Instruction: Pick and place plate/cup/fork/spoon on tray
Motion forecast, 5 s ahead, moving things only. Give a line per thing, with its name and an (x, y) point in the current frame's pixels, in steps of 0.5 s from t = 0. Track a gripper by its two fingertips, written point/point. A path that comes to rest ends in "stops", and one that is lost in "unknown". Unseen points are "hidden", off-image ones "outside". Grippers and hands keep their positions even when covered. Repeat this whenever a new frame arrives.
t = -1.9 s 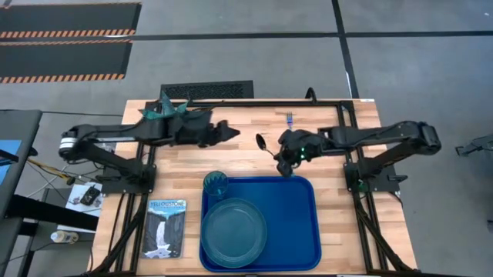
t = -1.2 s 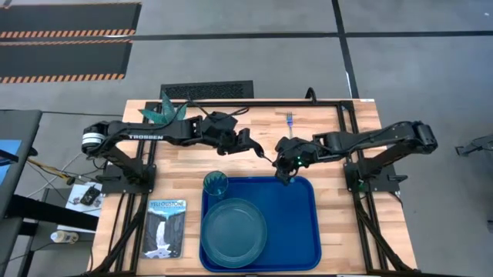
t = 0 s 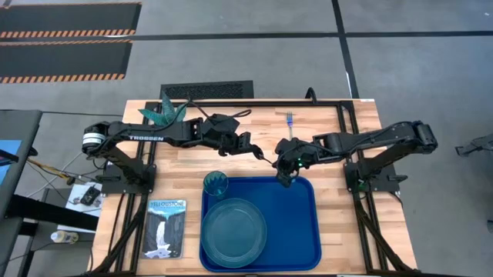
spoon with teal handle: (275, 165) (275, 165) (276, 162) (277, 175) (281, 191) (283, 197) (280, 204) (275, 217) (272, 220) (272, 223) (278, 227)
robot's left gripper: (255, 149)/(256, 148) (255, 154)/(255, 154) (256, 147)/(256, 147) (261, 155)/(261, 155) (271, 170)/(271, 170) (276, 178)/(276, 178) (278, 185)/(278, 185) (275, 195)/(275, 195) (272, 200)/(272, 200) (275, 200)/(275, 200) (278, 203)/(278, 203)
robot's right gripper: (273, 166)/(273, 166) (273, 168)/(275, 165) (299, 166)/(302, 157) (324, 151)/(325, 144) stops

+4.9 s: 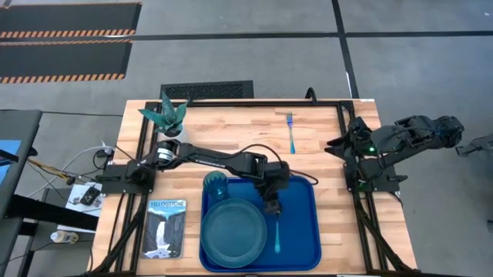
robot's left gripper: (277, 204)/(277, 204) (278, 206)/(278, 206) (277, 206)/(277, 206) (277, 204)/(278, 206) (278, 202)/(279, 207) (278, 196)/(281, 203) (272, 181)/(276, 187) (255, 150)/(259, 157) (242, 129)/(248, 135) (234, 121)/(241, 128) (233, 121)/(241, 128)
robot's right gripper: (324, 150)/(327, 144) (325, 150)/(327, 144) (325, 150)/(327, 144) (325, 150)/(327, 144) (325, 151)/(327, 144) (323, 151)/(326, 144) (308, 131)/(317, 128) (299, 123)/(308, 120) (286, 130)/(295, 127) (285, 137)/(294, 134) (291, 137)/(291, 137)

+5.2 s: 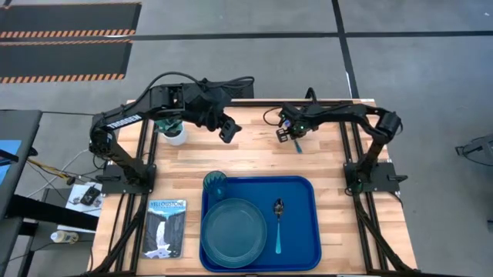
fork with teal handle: (292, 133) (293, 132) (295, 135) (280, 155) (269, 157) (268, 157) (268, 158) (268, 161) (269, 165) (271, 171) (279, 187)
robot's left gripper: (232, 121)/(240, 128) (231, 117)/(240, 124) (258, 123)/(266, 126) (258, 133)/(266, 137) (257, 137)/(264, 141) (263, 144)/(267, 146) (269, 143)/(269, 143) (268, 138)/(269, 139) (268, 142)/(268, 142) (270, 145)/(270, 145) (289, 166)/(289, 166)
robot's right gripper: (292, 138)/(292, 138) (292, 132)/(292, 132) (294, 137)/(295, 137) (276, 160)/(276, 160) (268, 161)/(269, 161) (267, 161)/(268, 161) (268, 161)/(268, 161) (269, 165)/(269, 165) (270, 166)/(271, 164) (286, 172)/(292, 166) (314, 151)/(317, 146)

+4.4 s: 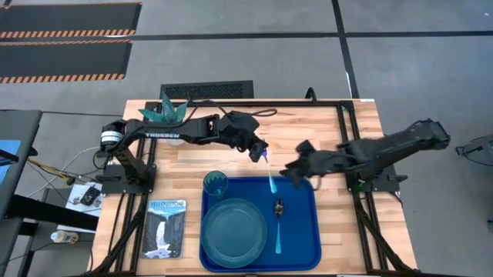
fork with teal handle: (269, 168) (277, 184) (286, 200) (292, 214) (290, 222) stops
robot's left gripper: (268, 145)/(268, 145) (284, 161)/(284, 161) (300, 186)/(300, 186) (294, 197)/(294, 197) (292, 203)/(292, 203) (293, 204)/(293, 204) (293, 202)/(293, 205) (295, 198)/(295, 204) (295, 197)/(296, 203) (296, 198)/(297, 205) (296, 194)/(297, 202)
robot's right gripper: (278, 171)/(284, 165) (311, 155)/(314, 150) (315, 151)/(318, 145) stops

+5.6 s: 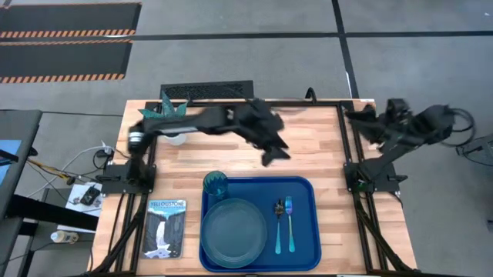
robot's left gripper: (288, 150)/(290, 159) (225, 95)/(228, 107) (186, 122)/(185, 132) (183, 140)/(181, 147) (192, 148)/(191, 155) stops
robot's right gripper: (348, 123)/(343, 114) (356, 125)/(351, 114) (350, 137)/(346, 125) (327, 159)/(324, 147) (320, 159)/(318, 147) (311, 160)/(311, 149) stops

